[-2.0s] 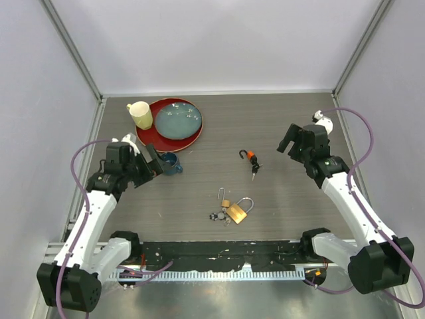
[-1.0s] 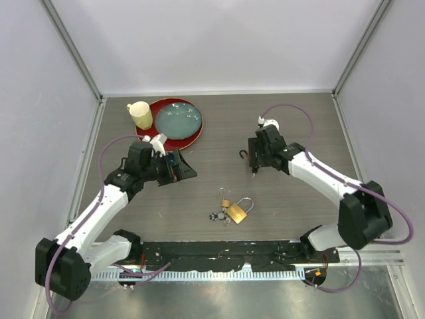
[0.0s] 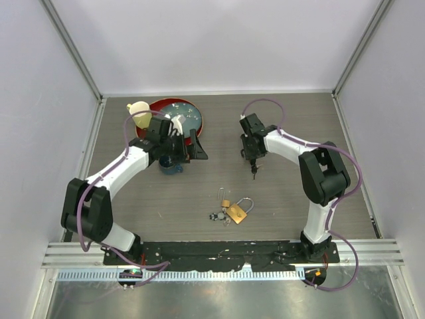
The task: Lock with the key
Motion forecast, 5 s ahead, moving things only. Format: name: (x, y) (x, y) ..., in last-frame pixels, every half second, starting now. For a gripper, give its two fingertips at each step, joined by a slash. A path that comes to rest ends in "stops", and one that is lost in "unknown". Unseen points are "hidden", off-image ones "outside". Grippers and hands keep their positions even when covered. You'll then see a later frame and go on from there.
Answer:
orange and black padlock: (248, 155) (240, 147) (226, 140) (222, 134) (225, 132) (227, 132) (226, 135) (224, 142) (220, 154) (217, 166) (218, 167)
black-headed keys on ring: (254, 169) (245, 161) (229, 158) (225, 155) (228, 154) (229, 155) (227, 157) (222, 164) (215, 173) (210, 186) (210, 187)
robot's left gripper: (190, 161)/(207, 157) (185, 151)/(202, 149) (190, 137)/(203, 140) (211, 141)/(217, 144) (230, 146)/(233, 149) (234, 144)/(236, 146) (234, 146)/(236, 148) (229, 152)/(230, 155) (221, 163)/(223, 167) (217, 177)/(218, 181) (218, 178)/(218, 182)
robot's right gripper: (250, 159)/(255, 158) (243, 155)/(249, 154) (227, 140)/(230, 141) (225, 136)/(225, 137) (227, 135)/(228, 136) (228, 135)/(229, 136) (228, 136)/(231, 137) (233, 128)/(241, 128) (222, 128)/(228, 123) (220, 140)/(225, 132) (216, 156)/(216, 148)

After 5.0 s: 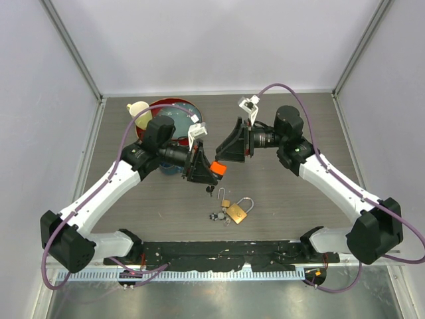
orange and black padlock: (218, 167) (219, 168) (219, 170) (218, 171) (219, 172) (220, 171) (220, 170) (221, 168) (220, 161) (224, 151) (231, 143)
black-headed keys on ring: (211, 187) (212, 187) (210, 189) (209, 190) (209, 191) (209, 190) (209, 188) (210, 187) (209, 178) hidden hidden
robot's left gripper: (218, 178)/(218, 182) (219, 178)/(218, 182) (217, 181)/(217, 185) (217, 182)/(217, 185) (217, 182)/(217, 186) (218, 181)/(217, 185) (219, 180)/(218, 184) (219, 179)/(219, 183) (224, 164)/(223, 176) (218, 135)/(224, 153) (224, 124)/(229, 142)
robot's right gripper: (216, 157)/(216, 150) (219, 157)/(219, 152) (224, 151)/(228, 136) (217, 157)/(218, 151) (220, 161)/(220, 155) (222, 163)/(222, 162) (222, 162)/(221, 156) (220, 157)/(220, 156) (220, 151)/(221, 151) (233, 140)/(234, 139) (238, 136)/(238, 136)

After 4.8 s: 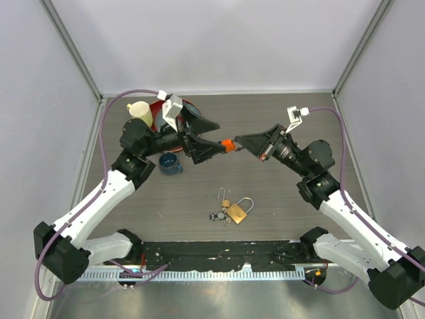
orange and black padlock: (229, 145) (235, 139) (235, 136) (236, 137) (223, 140) (209, 153) (206, 161) (206, 160) (206, 159) (208, 158) (210, 158)
black-headed keys on ring: hidden (216, 150) (218, 147) (216, 148) (204, 151) (190, 162) (184, 169) (185, 168) (186, 166) (187, 165) (190, 165)
robot's left gripper: (219, 126)/(226, 146) (230, 128)/(232, 140) (234, 133)/(234, 140) (236, 135)/(236, 139) (227, 134)/(227, 136) (205, 150)/(206, 152) (202, 161)/(203, 162) (203, 160)/(203, 162) (204, 159)/(204, 160) (205, 157)/(205, 159) (208, 158)/(208, 159)
robot's right gripper: (236, 137)/(237, 137) (245, 131)/(245, 131) (245, 129)/(245, 129) (245, 128)/(245, 128) (245, 130)/(259, 129) (229, 146)/(238, 141) (223, 155)/(226, 150) (220, 159)/(223, 154) (218, 159)/(219, 156) stops

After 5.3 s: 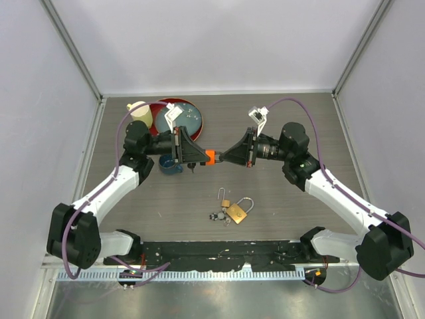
orange and black padlock: (211, 158) (216, 158) (218, 158) (217, 154) (215, 147) (214, 144) (214, 144) (213, 156) (213, 156) (213, 154) (212, 150)
black-headed keys on ring: (192, 165) (197, 165) (200, 165) (200, 164) (199, 161) (200, 160) (199, 160) (204, 173) (205, 175) (206, 174) (207, 172)
robot's left gripper: (211, 157)/(211, 159) (216, 158)/(216, 160) (217, 158)/(217, 160) (217, 152)/(217, 154) (215, 145)/(215, 147) (214, 143)/(214, 146) (213, 141)/(214, 149) (197, 136)/(206, 151) (215, 161)/(218, 171) (220, 165)/(221, 168) (220, 154)/(221, 157)
robot's right gripper: (219, 158)/(219, 157) (223, 158)/(223, 158) (229, 150)/(243, 139) (235, 140)/(247, 132) (220, 143)/(225, 139) (218, 138)/(218, 137) (217, 136)/(217, 136) (213, 149)/(213, 147) (212, 152)/(212, 151) (211, 148)/(214, 141) (213, 141)/(218, 132)

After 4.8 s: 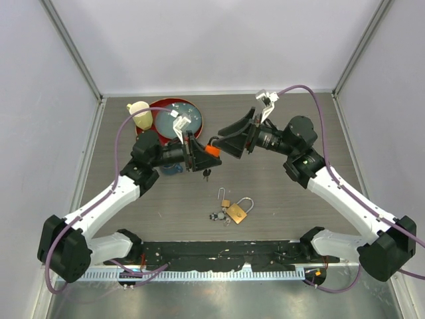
orange and black padlock: (212, 150) (212, 149) (212, 147) (213, 148) (214, 149) (214, 148) (215, 148) (215, 149) (215, 150) (219, 142) (220, 141)
black-headed keys on ring: (207, 172) (207, 171) (208, 170) (209, 168) (211, 168) (211, 169) (212, 168) (212, 170) (212, 171) (212, 188) (212, 188)
robot's left gripper: (220, 158)/(221, 161) (220, 153)/(221, 156) (221, 154)/(222, 157) (220, 151)/(222, 156) (202, 142)/(206, 153) (205, 157)/(207, 168) (215, 165)/(216, 171) (215, 168)/(215, 168) (212, 172)/(212, 173) (212, 184)/(212, 184) (213, 183)/(213, 183)
robot's right gripper: (213, 142)/(219, 131) (211, 134)/(212, 131) (209, 136)/(209, 135) (209, 136)/(210, 136) (212, 137)/(212, 137) (212, 136)/(213, 136) (213, 136)/(214, 135) (214, 136)/(214, 135) (214, 137)/(215, 137) (217, 130)/(218, 130) (220, 128)/(220, 127)

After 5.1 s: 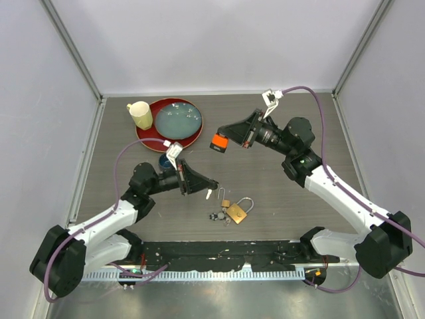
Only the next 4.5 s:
orange and black padlock: (220, 141) (220, 153) (215, 168) (206, 183) stops
black-headed keys on ring: (212, 188) (208, 183) (195, 185) (187, 188) (186, 190) (187, 191) (190, 189) (193, 183) stops
robot's left gripper: (213, 182)/(213, 182) (210, 175)/(210, 176) (190, 179)/(191, 179) (184, 180)/(184, 180) (186, 183)/(186, 183) (186, 184)/(187, 184) (189, 183)/(190, 183) (195, 175)/(195, 175) (191, 179)/(198, 178) (188, 175)/(199, 174)
robot's right gripper: (220, 128)/(221, 128) (218, 144)/(218, 144) (208, 162)/(209, 162) (201, 179)/(202, 180) (201, 178)/(204, 178) (201, 175)/(210, 176) (203, 172)/(215, 172) (209, 163)/(224, 162) (216, 169)/(232, 168) (217, 169)/(233, 168)

